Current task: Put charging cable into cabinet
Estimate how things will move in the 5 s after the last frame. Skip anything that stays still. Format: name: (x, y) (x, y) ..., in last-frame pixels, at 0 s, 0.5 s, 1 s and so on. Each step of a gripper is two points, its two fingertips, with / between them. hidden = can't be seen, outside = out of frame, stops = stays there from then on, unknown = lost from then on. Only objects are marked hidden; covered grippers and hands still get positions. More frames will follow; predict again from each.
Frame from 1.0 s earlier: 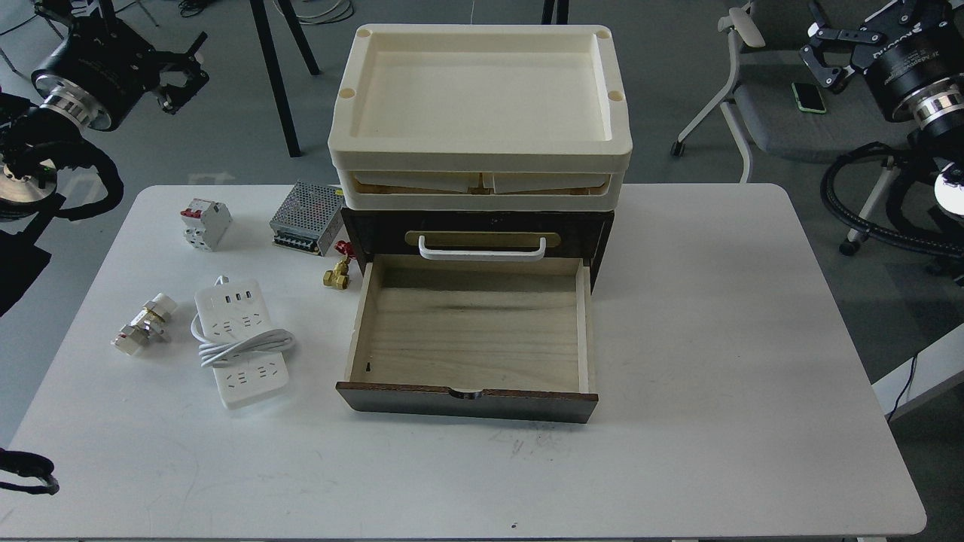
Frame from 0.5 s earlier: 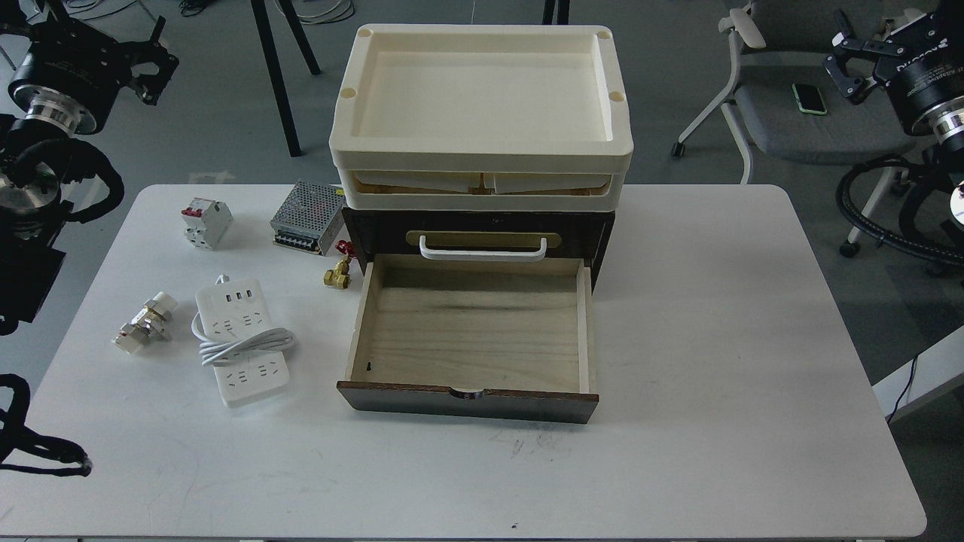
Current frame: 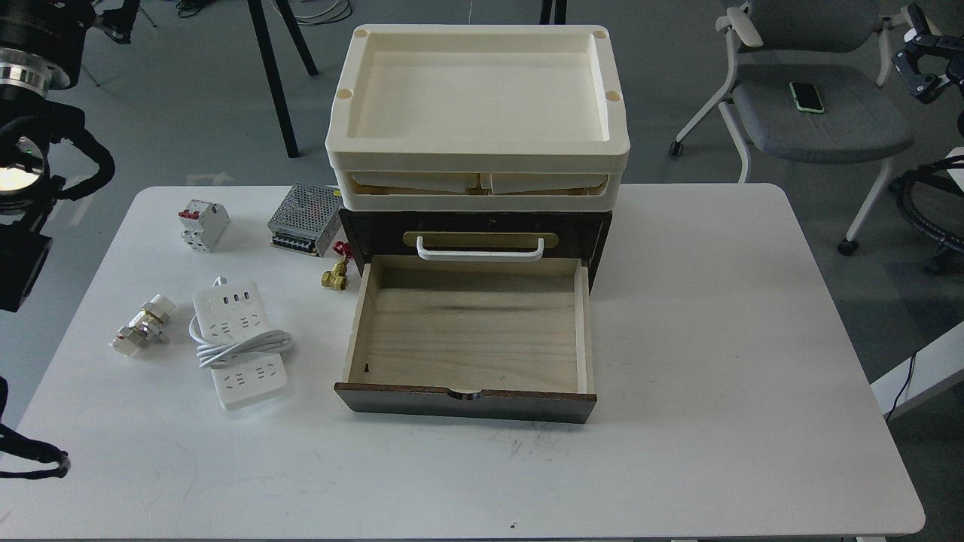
white power strip with wrapped cable: (243, 342) (243, 342) (243, 342) (243, 342) (243, 342) (243, 342) (243, 344) (208, 328) (333, 327) (407, 306) (423, 301)
robot's left gripper: outside outside (198, 352)/(160, 303) (266, 357)/(236, 313) (265, 353)/(240, 322) (254, 346)/(248, 338) (259, 336)/(259, 336) (197, 308)/(197, 308) (324, 283)/(324, 283) (394, 269)/(394, 269) (412, 269)/(412, 269)
robot's right gripper: outside/(937, 10) outside outside outside outside/(959, 128) outside/(954, 158) outside/(951, 163) outside/(959, 166) outside/(962, 168) outside outside

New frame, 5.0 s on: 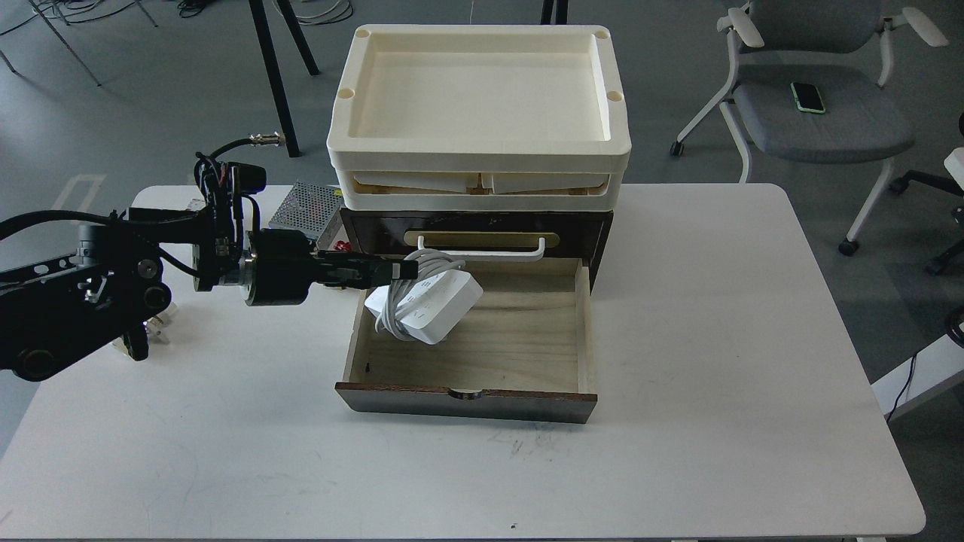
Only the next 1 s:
white power strip with wrapped cable: (423, 301) (440, 334) (444, 341)
robot's left gripper: (412, 269)/(412, 269) (433, 307)/(433, 307) (457, 313)/(433, 314)

